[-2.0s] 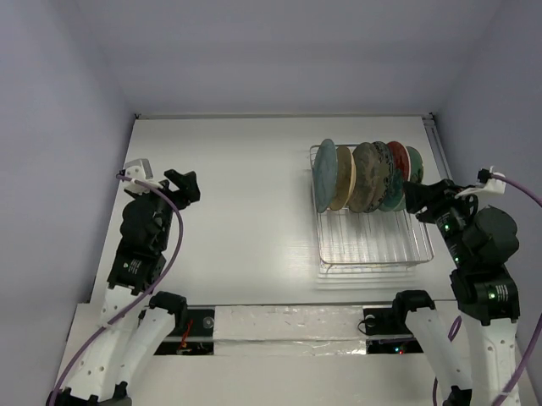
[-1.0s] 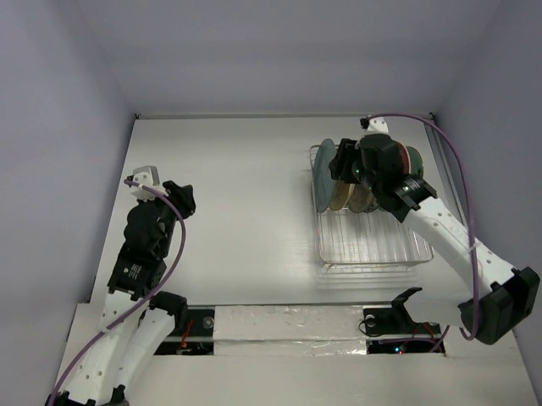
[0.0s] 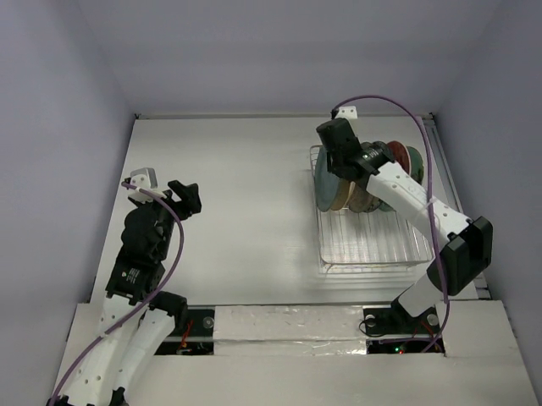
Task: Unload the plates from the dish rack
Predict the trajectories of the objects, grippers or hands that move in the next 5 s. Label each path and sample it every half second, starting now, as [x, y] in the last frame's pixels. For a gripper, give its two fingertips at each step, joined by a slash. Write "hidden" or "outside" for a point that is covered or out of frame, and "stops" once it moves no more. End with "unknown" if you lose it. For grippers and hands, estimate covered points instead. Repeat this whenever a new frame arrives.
teal plate: [327, 174] [314, 140] [240, 189] [241, 196] [241, 199] stops
tan plate with bird: [341, 178] [341, 178] [341, 178] [341, 178] [341, 178] [341, 178] [341, 178] [344, 172] [336, 145] [244, 174] [235, 188]
right gripper: [327, 166]/[332, 169] [334, 135]/[338, 149] [257, 177]/[262, 183] [260, 194]/[266, 200] [258, 197]/[272, 203] [298, 171]/[302, 182] [328, 173]/[336, 180] [341, 166]/[346, 170] [349, 146]/[352, 157] [263, 171]/[270, 178] [252, 185]/[259, 190]

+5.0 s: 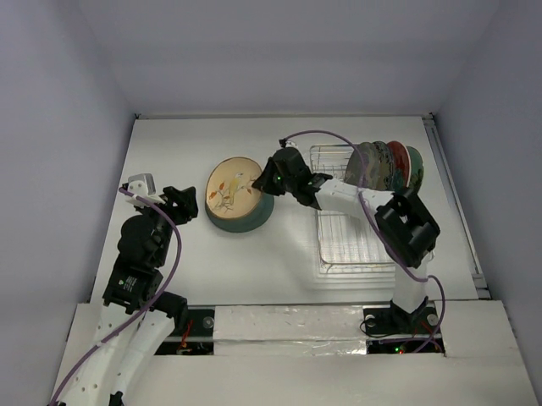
tan plate with bird: [235, 188] [235, 196] stops
gray plate with reindeer: [362, 178] [362, 178] [362, 178] [362, 178] [362, 177] [362, 175] [372, 147] [323, 158] [263, 178] [235, 192] [236, 199]
right gripper: [252, 185]/[259, 190] [247, 192]/[264, 200] [273, 183]/[285, 190] [333, 167]/[338, 176] [364, 172]/[373, 178] [363, 169]/[368, 174] [383, 147]/[383, 159] [337, 160]/[340, 170] [280, 179]/[286, 185] [253, 192]/[261, 197] [250, 201]/[264, 208]

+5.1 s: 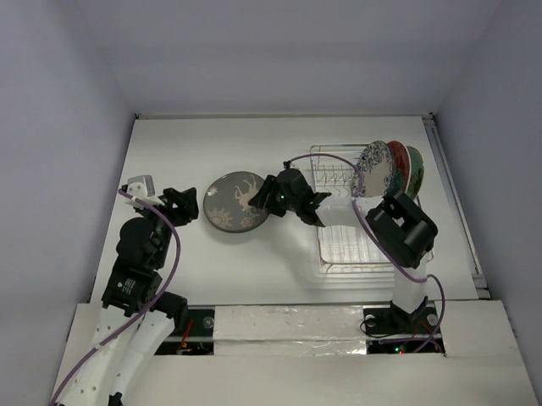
white plate with blue floral rim: [373, 177] [373, 177] [373, 177] [373, 177] [373, 177] [380, 168] [368, 154] [303, 164] [248, 185] [236, 198] [239, 200]
left gripper: [165, 189]/[195, 189] [163, 191]/[194, 189] [157, 197]/[189, 192] [168, 198]/[188, 196] [174, 198]/[191, 198] [174, 199]/[192, 199] stops
right gripper: [249, 203]/[265, 211] [252, 207]/[269, 211] [300, 178]/[309, 188] [361, 175]/[370, 184] [381, 179]/[389, 184] [391, 168]/[394, 175] [386, 161]/[391, 171] [326, 173]/[334, 181] [268, 190]/[278, 197] [251, 201]/[265, 210] [315, 185]/[328, 193]

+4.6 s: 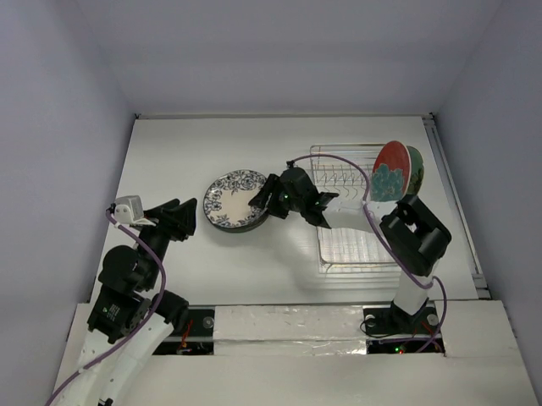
red plate with turquoise flower: [391, 176] [391, 176] [391, 176] [391, 175] [393, 170] [388, 157] [337, 154] [241, 186] [235, 196] [240, 198] [240, 198]
right gripper: [249, 204]/[268, 212] [324, 183]/[337, 190] [375, 169]/[385, 175] [386, 165]/[395, 171] [394, 160]/[399, 165] [399, 154]/[403, 162] [361, 160]/[366, 170] [266, 186]/[273, 192] [257, 195]/[268, 202] [275, 192]/[290, 200] [341, 181]/[352, 188]

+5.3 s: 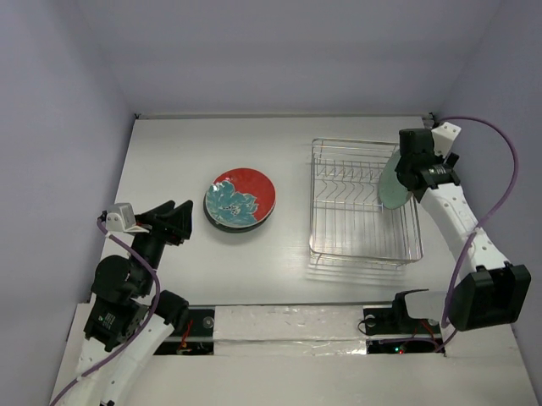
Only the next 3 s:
light green plate with flower: [400, 177] [398, 177] [412, 168] [390, 140] [280, 168] [245, 188] [243, 193]
left gripper: [173, 201]/[191, 201] [173, 201]/[191, 201] [173, 201]/[192, 201] [175, 200]/[194, 200] [175, 200]/[198, 199] [176, 199]/[204, 197] [173, 198]/[202, 196]
right gripper: [396, 172]/[409, 181] [396, 172]/[402, 177] [408, 161]/[414, 168] [398, 156]/[404, 163] [299, 173]/[306, 178] [265, 190]/[274, 194] [262, 197]/[279, 200]

